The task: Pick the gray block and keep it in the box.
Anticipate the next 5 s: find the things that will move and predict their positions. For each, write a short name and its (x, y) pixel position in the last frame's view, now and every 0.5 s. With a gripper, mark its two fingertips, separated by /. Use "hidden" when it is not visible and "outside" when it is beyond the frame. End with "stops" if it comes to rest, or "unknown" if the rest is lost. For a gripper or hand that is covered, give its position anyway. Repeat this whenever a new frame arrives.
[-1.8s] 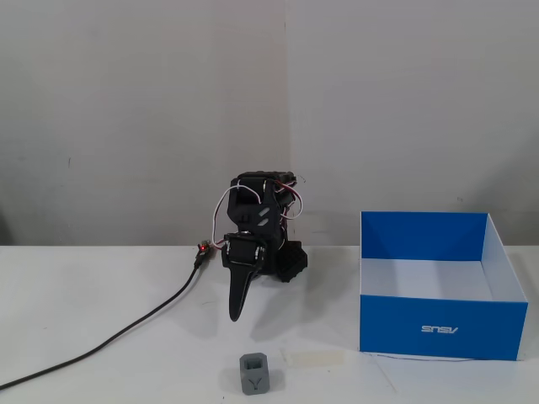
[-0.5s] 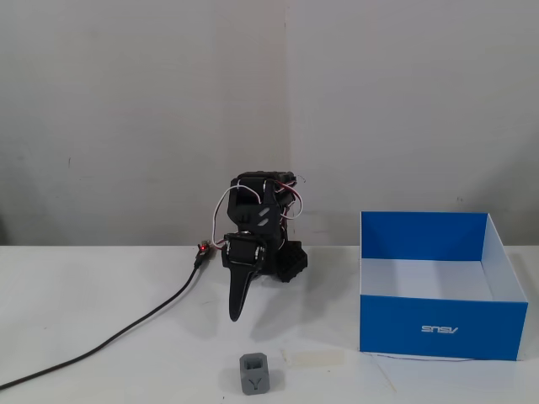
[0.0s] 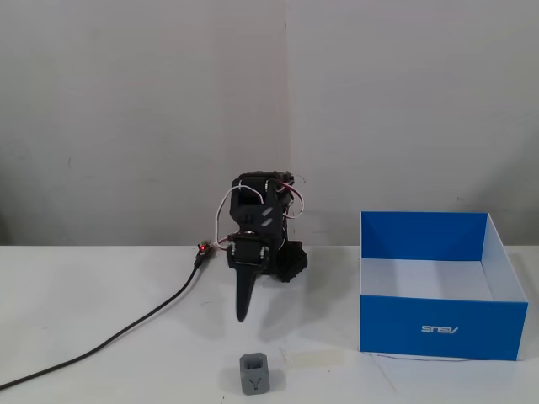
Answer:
gripper: (243, 321)/(243, 321) (248, 322)/(248, 322) (254, 322)/(254, 322) (248, 321)/(248, 321) (247, 316)/(247, 316) (254, 320)/(252, 322) (255, 326)/(250, 334) (255, 341)/(251, 353) (255, 356)/(250, 373) (259, 363)/(255, 379) (259, 366)/(257, 375)

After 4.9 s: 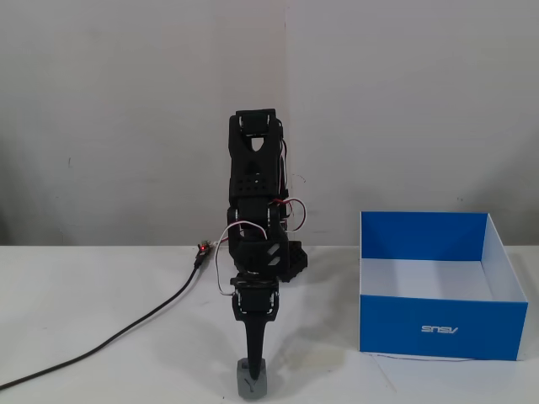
gray block: (252, 378) (276, 350) (300, 322) (338, 293) (390, 265) (417, 239) (425, 244) (435, 284) hidden hidden hidden
gripper: (259, 366)/(257, 375) (258, 362)/(256, 371) (283, 328)/(284, 330) (340, 290)/(348, 286) (384, 264)/(397, 257) (409, 236)/(424, 227) (408, 241)/(423, 233) (408, 245)/(426, 237) (378, 266)/(378, 266) (245, 313)/(245, 313) (224, 311)/(224, 311)

